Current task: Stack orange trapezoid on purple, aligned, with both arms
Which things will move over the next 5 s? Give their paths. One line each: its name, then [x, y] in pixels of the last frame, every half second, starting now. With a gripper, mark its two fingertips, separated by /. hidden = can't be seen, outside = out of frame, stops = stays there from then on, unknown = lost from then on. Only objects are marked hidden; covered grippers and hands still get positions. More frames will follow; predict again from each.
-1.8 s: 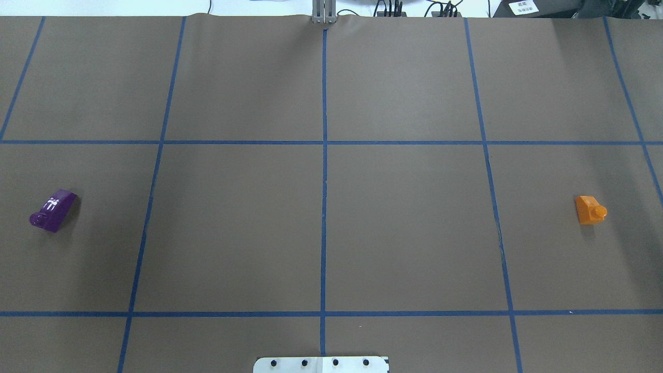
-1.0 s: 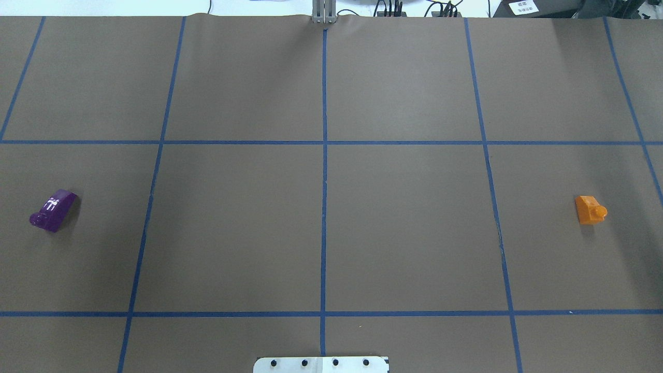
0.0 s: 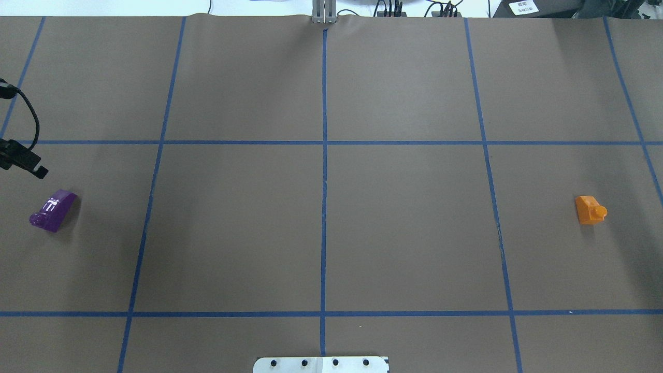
purple trapezoid block: [54, 210] [54, 210] [54, 210] [54, 210] [54, 210] [101, 196] [163, 183] [244, 197] [303, 205] [323, 207] [323, 208]
robot's left gripper: [10, 167]/[42, 175] [29, 187]/[61, 199] [36, 203]/[68, 216] [33, 210]/[65, 223] [36, 215]/[64, 226] [63, 210]/[75, 214] [160, 195]/[174, 197] [278, 213]/[292, 214] [317, 213]/[331, 213] stops

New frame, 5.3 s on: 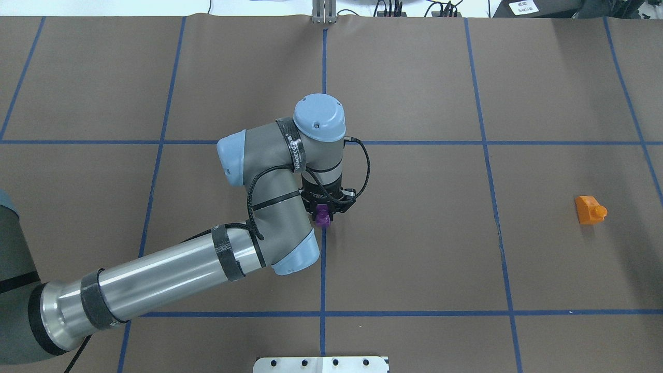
orange trapezoid block: [590, 210] [590, 210] [590, 210] [590, 210] [590, 210] [590, 210] [590, 210] [590, 210] [591, 205] [593, 194] [544, 178]
robot's left gripper: [316, 218]/[330, 218] [316, 219]/[331, 219] [314, 218]/[335, 219] [305, 195]/[345, 196] [281, 171]/[324, 169] [275, 170]/[317, 168] [273, 171]/[316, 169] [273, 171]/[315, 169] [272, 172]/[314, 170] [271, 171]/[313, 169] [231, 178]/[274, 178]
robot's right gripper: outside outside outside outside [616, 183]/[652, 181] [588, 194]/[625, 195] [575, 209]/[613, 210] [575, 216]/[612, 215] [574, 220]/[604, 220] [582, 207]/[596, 208] [542, 187]/[555, 188]

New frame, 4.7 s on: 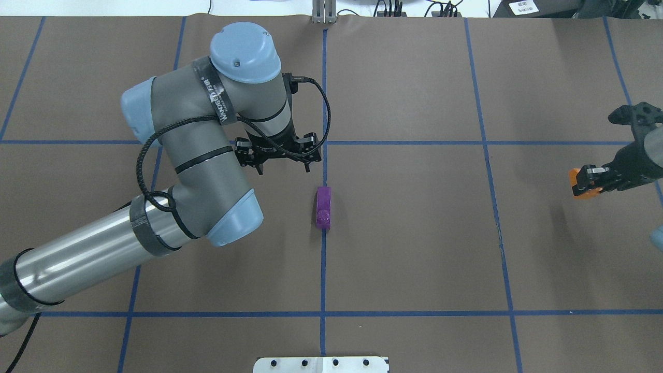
orange trapezoid block: [586, 182] [501, 179] [389, 200] [365, 202] [341, 204] [329, 205] stops
robot's left gripper: [263, 171]/[305, 169] [191, 184]/[234, 187] [134, 184]/[176, 190] [123, 183]/[166, 189] stops
robot's right gripper: [575, 195]/[588, 196] [493, 187]/[506, 189] [375, 208]/[390, 210] [319, 219]/[334, 219] stops

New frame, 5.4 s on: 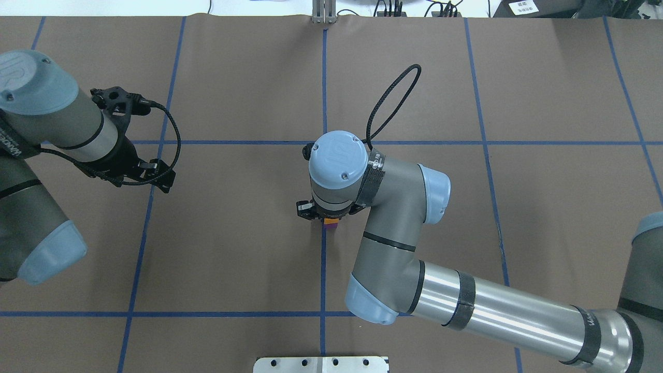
robot's left gripper: [124, 183]/[167, 189] [124, 183]/[168, 189] [124, 182]/[167, 188] [100, 170]/[143, 178] [8, 136]/[48, 147] outside outside outside outside outside outside
robot's right gripper: [323, 218]/[337, 216] [317, 219]/[342, 215] [313, 208]/[353, 203] [378, 188]/[421, 186] [499, 165]/[541, 161] [642, 155]/outside outside outside outside outside outside

